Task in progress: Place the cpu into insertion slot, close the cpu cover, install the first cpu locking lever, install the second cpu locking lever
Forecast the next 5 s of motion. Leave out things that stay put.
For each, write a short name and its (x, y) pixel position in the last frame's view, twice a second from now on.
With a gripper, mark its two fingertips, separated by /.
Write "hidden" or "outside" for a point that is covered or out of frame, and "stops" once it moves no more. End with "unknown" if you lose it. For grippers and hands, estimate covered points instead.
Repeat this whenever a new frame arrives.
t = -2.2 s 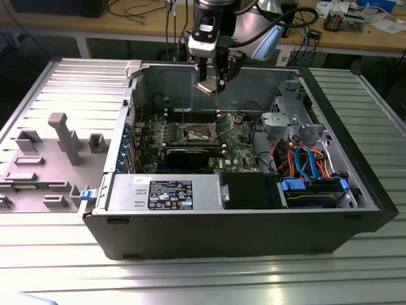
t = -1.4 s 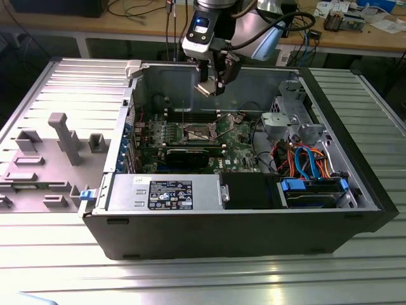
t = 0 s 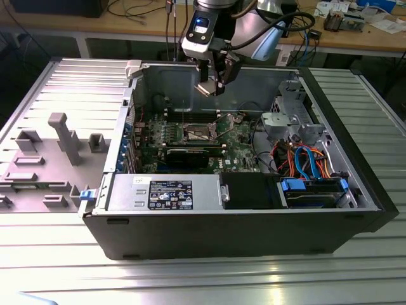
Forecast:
gripper: (218, 94)/(204, 83) (217, 94)/(205, 83) (217, 95)/(206, 84) (217, 96)/(206, 85) (217, 97)/(206, 86) (217, 97)/(206, 86) (217, 97)/(206, 86) (217, 97)/(206, 86) (216, 98)/(206, 86) (215, 99)/(206, 87) (214, 101)/(206, 89)

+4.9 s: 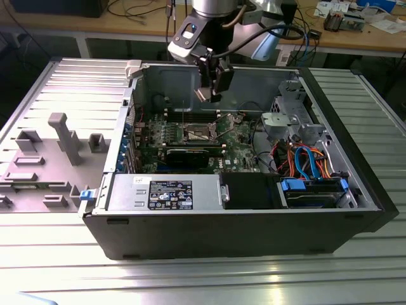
silver cpu chip: (207, 94) (207, 96) (207, 96) (207, 97) (207, 97) (207, 97) (206, 99) (206, 100) stops
gripper: (214, 101)/(206, 89) (213, 103)/(206, 90) (213, 103)/(206, 91) (213, 103)/(206, 91) (213, 103)/(206, 91) (212, 105)/(206, 92) (211, 107)/(206, 94) (211, 107)/(206, 94) (211, 108)/(206, 95) stops

